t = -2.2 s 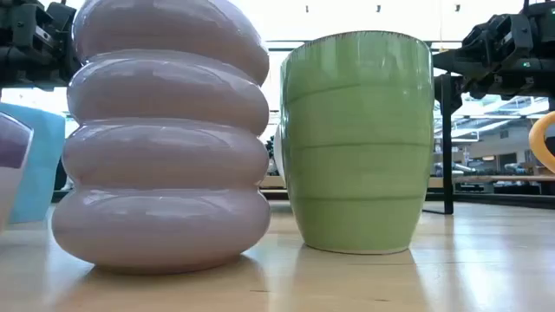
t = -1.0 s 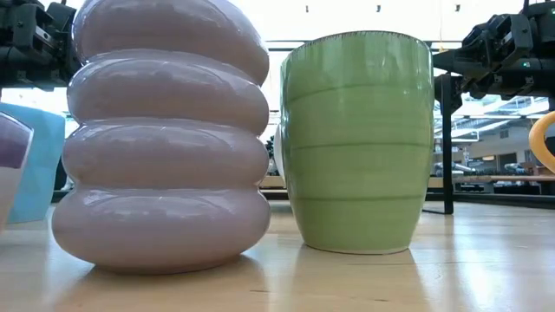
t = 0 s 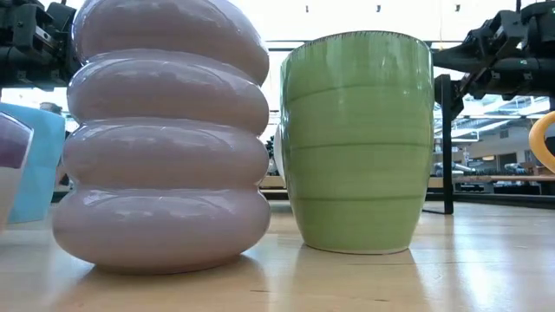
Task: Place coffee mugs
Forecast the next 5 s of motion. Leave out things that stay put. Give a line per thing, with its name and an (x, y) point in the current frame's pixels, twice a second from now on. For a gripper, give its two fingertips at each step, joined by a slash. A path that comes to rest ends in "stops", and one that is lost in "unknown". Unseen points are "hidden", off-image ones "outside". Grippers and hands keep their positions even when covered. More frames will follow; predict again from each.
robot's right gripper: (417, 62)/(407, 85) (420, 20)/(409, 45) (400, 59)/(407, 68) (404, 112)/(414, 111) (415, 137)/(423, 133) (423, 160)/(426, 153) (413, 172)/(416, 165) (406, 189)/(409, 180) (400, 190)/(402, 185) (395, 184)/(397, 182) (399, 174)/(399, 174)

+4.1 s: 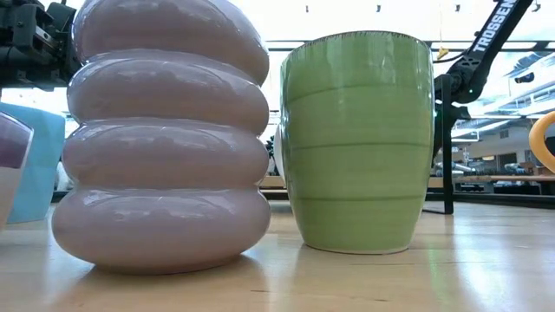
robot's right gripper: (399, 189)/(401, 185) (395, 181)/(396, 180) (400, 172)/(401, 171) (405, 157)/(406, 156) (402, 125)/(403, 125) (391, 77)/(392, 77) (370, 63)/(370, 64) (358, 86)/(358, 87) (356, 102)/(355, 103) (359, 117)/(358, 117) (369, 124)/(368, 124)

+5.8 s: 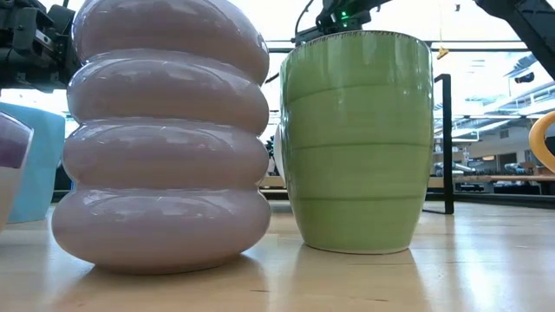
robot's left gripper: (147, 73)/(138, 65) (147, 74)/(138, 65) (147, 74)/(138, 65) (147, 74)/(138, 65) (147, 73)/(138, 64) (151, 50)/(149, 41) (141, 87)/(145, 87) (142, 123)/(147, 127) (132, 148)/(137, 154) (129, 151)/(134, 156) (130, 153)/(135, 158)
robot's right gripper: (368, 123)/(366, 124) (368, 123)/(364, 125) (366, 124)/(361, 125) (369, 123)/(363, 124) (368, 88)/(364, 89) (374, 34)/(371, 40) (391, 54)/(388, 59) stops

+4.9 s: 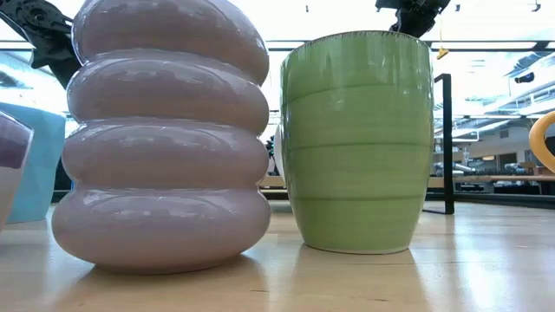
leaf-patterned mug: hidden hidden hidden hidden hidden hidden hidden hidden (262, 2) (283, 10) (293, 49)
robot's left gripper: (130, 153)/(135, 158) (128, 159)/(132, 165) (137, 160)/(141, 167) (138, 167)/(141, 173) (142, 167)/(142, 168) (152, 154)/(152, 155) (163, 128)/(163, 129) (201, 70)/(202, 71) (235, 15)/(235, 15) (262, 23)/(262, 22) (252, 75)/(253, 73)

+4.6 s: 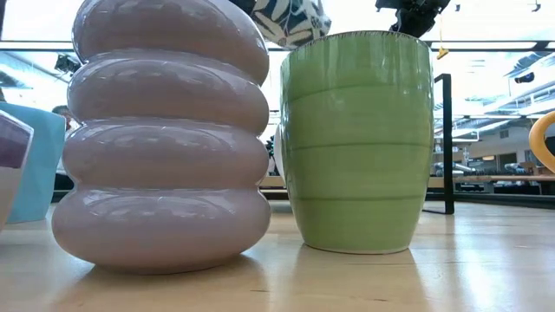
leaf-patterned mug: (288, 12) (294, 58) (300, 105) (308, 143) (310, 159) hidden hidden hidden hidden hidden hidden
robot's left gripper: (262, 31)/(262, 29) (253, 84)/(255, 83) (258, 115)/(260, 114) (265, 124)/(268, 122) (268, 127)/(271, 125) (273, 125)/(276, 124) (275, 125)/(278, 123) (274, 126)/(279, 124) (273, 130)/(282, 125) (279, 126)/(288, 121) (279, 122)/(287, 116)
robot's right gripper: (390, 57)/(386, 62) (390, 57)/(386, 61) (380, 52)/(377, 57) (368, 42)/(365, 47) stops

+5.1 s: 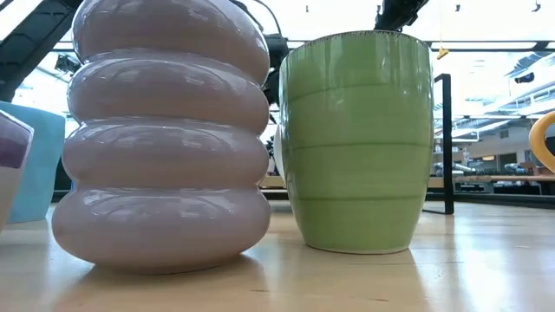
robot's left gripper: (277, 119)/(285, 113) (245, 119)/(251, 115) (270, 132)/(275, 131) (287, 129)/(293, 127) (273, 112)/(277, 110) (261, 69)/(261, 64) (270, 41)/(271, 32) (282, 32)/(284, 22) stops
robot's right gripper: (368, 42)/(365, 47) (368, 42)/(365, 47) (368, 41)/(365, 47) (368, 41)/(365, 46) (392, 39)/(387, 46) (464, 16)/(457, 30) outside/(552, 59) outside outside outside outside

